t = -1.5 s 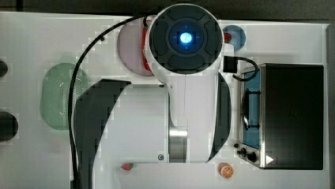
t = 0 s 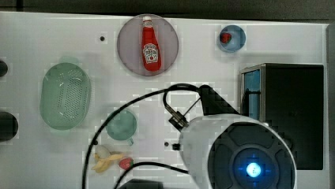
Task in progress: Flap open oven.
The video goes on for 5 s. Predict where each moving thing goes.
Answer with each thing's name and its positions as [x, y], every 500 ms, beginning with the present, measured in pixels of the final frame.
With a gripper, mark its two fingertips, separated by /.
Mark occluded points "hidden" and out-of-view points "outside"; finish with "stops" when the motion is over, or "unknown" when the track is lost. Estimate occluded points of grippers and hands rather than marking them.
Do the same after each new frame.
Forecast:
blue oven door with black handle: [251, 109] [251, 109] [251, 109] [251, 109] [251, 109] [251, 109] [251, 109] [246, 108] [235, 108] [225, 108] [222, 108]
gripper: [197, 140]/[187, 131] [224, 133]/[212, 128] [248, 126]/[238, 123] [258, 116]/[249, 114] [262, 116]/[254, 114] [260, 114]/[251, 112] [262, 114]/[253, 114] [249, 111]/[241, 111] [232, 108]/[224, 108] [209, 108]/[203, 109] [204, 112]/[199, 112]

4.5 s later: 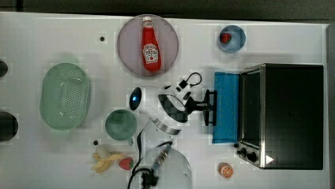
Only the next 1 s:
gripper: [210, 108]/[204, 109] [204, 112]/[199, 112] [203, 113]/[197, 112]

